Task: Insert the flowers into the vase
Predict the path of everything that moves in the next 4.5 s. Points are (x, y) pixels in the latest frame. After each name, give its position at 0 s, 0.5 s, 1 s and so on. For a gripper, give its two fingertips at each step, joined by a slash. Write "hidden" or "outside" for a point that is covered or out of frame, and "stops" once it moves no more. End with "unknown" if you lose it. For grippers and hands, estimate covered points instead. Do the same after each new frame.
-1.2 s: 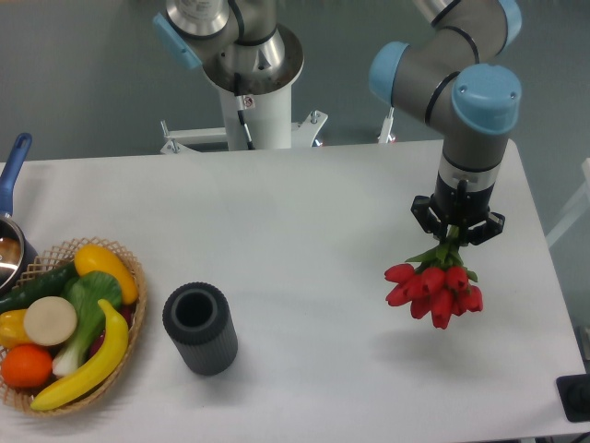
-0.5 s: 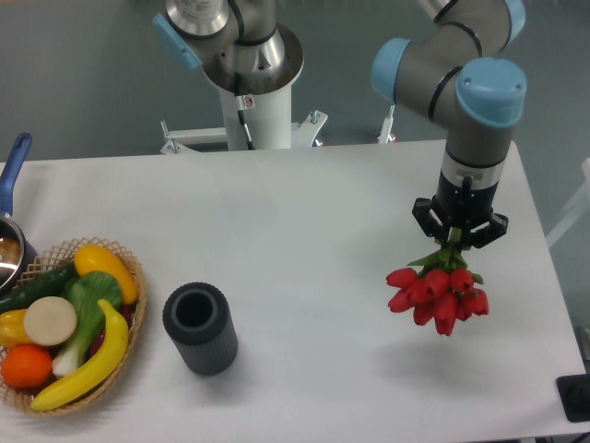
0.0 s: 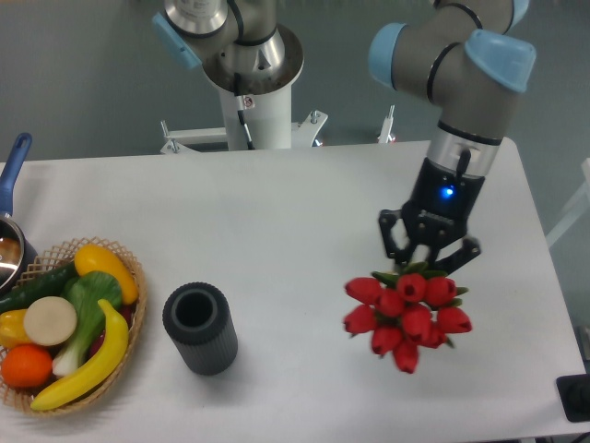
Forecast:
red tulip bouquet: (408, 312) (291, 300) (204, 271) (145, 242) (129, 236) (145, 253) (160, 271) (170, 288) (168, 296) (163, 295)
gripper: (413, 287)/(413, 287) (306, 302)/(306, 302) (177, 286)/(177, 286) (155, 274)/(155, 274) (143, 269)/(143, 269) (160, 282)/(159, 281) (181, 307)/(174, 295) (209, 314)/(180, 267) (245, 295)/(208, 250) (328, 237)/(279, 210)

